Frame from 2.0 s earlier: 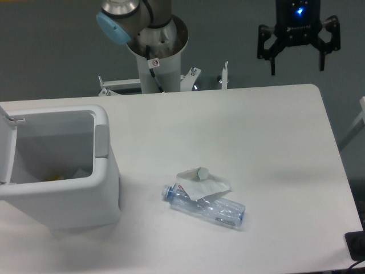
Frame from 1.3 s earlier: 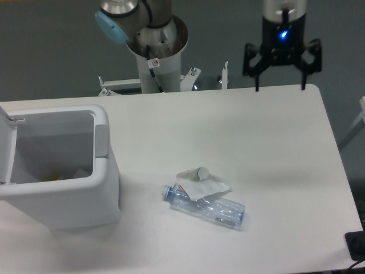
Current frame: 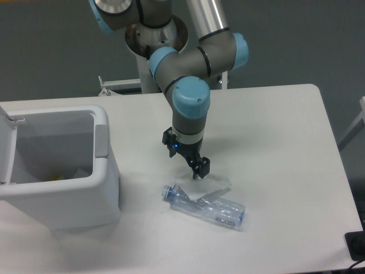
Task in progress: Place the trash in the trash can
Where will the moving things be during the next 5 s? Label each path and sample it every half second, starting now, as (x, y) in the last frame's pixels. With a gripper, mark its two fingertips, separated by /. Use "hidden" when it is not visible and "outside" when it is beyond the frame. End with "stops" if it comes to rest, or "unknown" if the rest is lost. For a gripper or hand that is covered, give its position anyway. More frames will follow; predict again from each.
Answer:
crumpled white wrapper: (202, 183) (200, 179) (195, 174) (188, 168) (156, 160) (65, 156) (59, 181) stops
gripper: (195, 175)/(173, 155) (189, 170)/(189, 170) (192, 167)/(192, 167) (191, 164)/(191, 164) (160, 129)/(160, 129) (39, 118)/(39, 118) (55, 120)/(5, 99) (197, 125)/(160, 132) (234, 169)/(212, 189) (241, 195)/(220, 216) (239, 198)/(220, 221)

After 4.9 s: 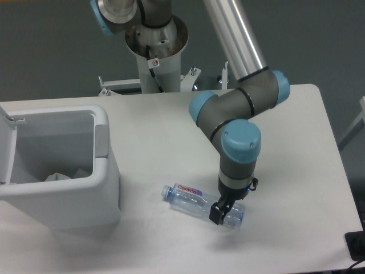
clear plastic bottle: (205, 206) (205, 206) (206, 204) (207, 202) (209, 202) (224, 201) (217, 198) (155, 183) (56, 158) (48, 156) (60, 154)
gripper: (241, 195)/(221, 218) (240, 200)/(223, 223) (235, 207)/(221, 226) (235, 207)/(223, 224) (237, 209)/(224, 224) (252, 209)/(237, 224) (265, 203)/(246, 215) (205, 195)/(171, 194) (72, 166)/(37, 157) (54, 168)/(15, 156) (135, 143)/(82, 133)

